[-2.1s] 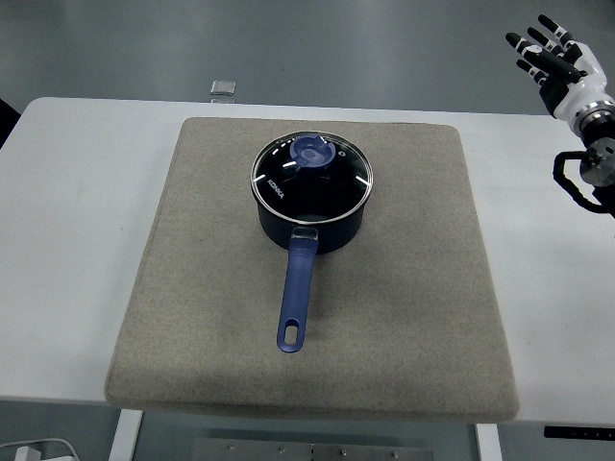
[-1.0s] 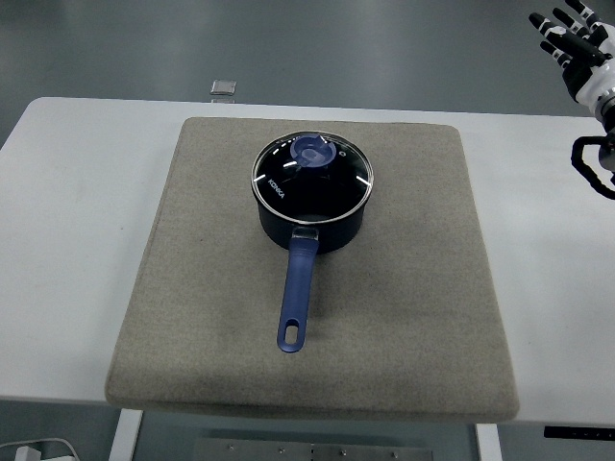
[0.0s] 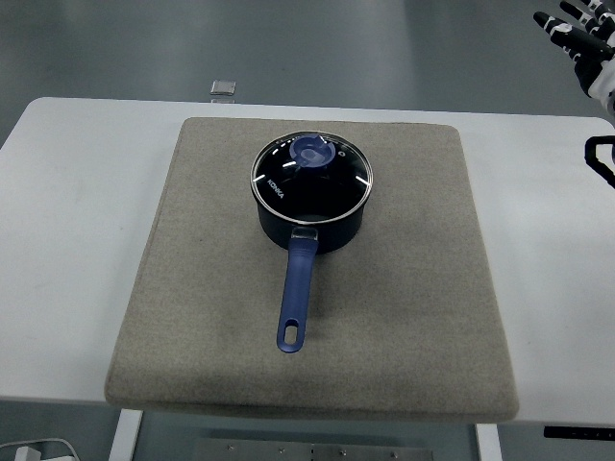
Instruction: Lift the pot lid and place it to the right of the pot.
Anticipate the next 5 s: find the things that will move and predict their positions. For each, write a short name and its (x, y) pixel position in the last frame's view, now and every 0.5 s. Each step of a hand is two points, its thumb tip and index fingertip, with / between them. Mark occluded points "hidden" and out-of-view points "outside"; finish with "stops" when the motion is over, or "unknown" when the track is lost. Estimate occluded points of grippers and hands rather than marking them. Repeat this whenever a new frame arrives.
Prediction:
white and black robot hand: (535, 14)/(576, 0) outside outside (381, 58)/(314, 10) (366, 106)/(288, 47) (353, 136)/(277, 91) (348, 157)/(273, 117) (349, 165)/(272, 130) (343, 170)/(268, 136) (336, 171)/(263, 137) (336, 172)/(264, 139)

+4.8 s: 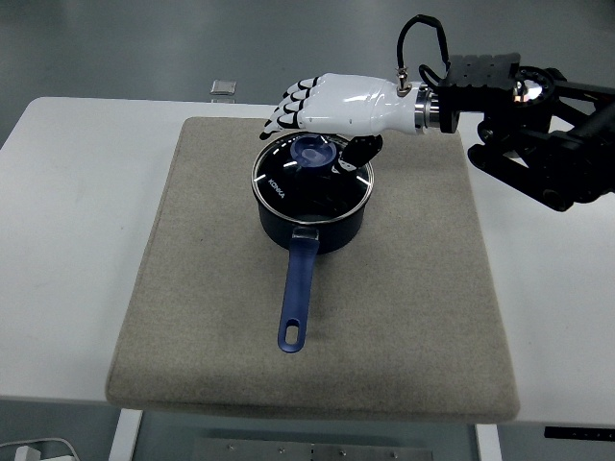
glass lid with blue knob: (311, 178) (311, 178) (309, 178) (304, 175) (306, 175) (304, 174) (309, 178) (311, 181) (312, 175) (312, 171) (318, 151)
white and black robot hand: (332, 171)/(260, 137) (340, 174)/(268, 142) (344, 172)/(275, 140) (340, 169)/(270, 141) (345, 171)/(276, 144) (346, 172)/(279, 148) (342, 172)/(281, 153) (337, 171)/(280, 155) (336, 165)/(280, 148) (335, 161)/(279, 144) (335, 141)/(284, 127)

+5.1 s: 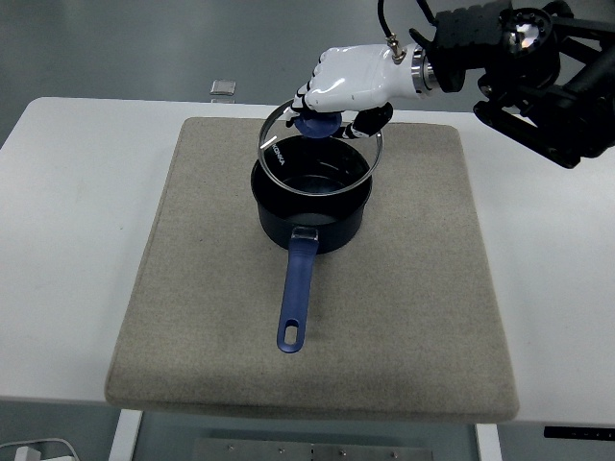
glass lid with blue knob: (320, 146) (350, 114) (383, 101) (405, 113) (412, 130) (419, 144) (421, 158) (417, 170) (414, 174) (413, 180) (412, 183)
white and black robot hand: (335, 135)/(285, 122) (364, 106)/(319, 90) (396, 93)/(354, 75) (417, 107)/(378, 88) (424, 125)/(386, 106) (431, 139)/(394, 121) (433, 152)/(396, 134) (428, 164)/(391, 147) (424, 168)/(388, 151) (422, 174)/(387, 155) (427, 181)/(385, 151)

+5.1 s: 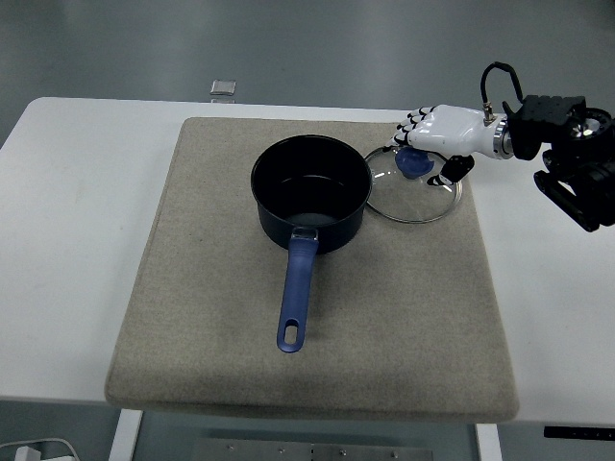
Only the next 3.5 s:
white and black robot hand: (429, 182)/(384, 149) (442, 174)/(392, 137) (441, 141)/(392, 99) (420, 73)/(390, 32) (414, 19)/(419, 0) (419, 17)/(442, 0) (426, 13)/(458, 0) (431, 10)/(467, 0)

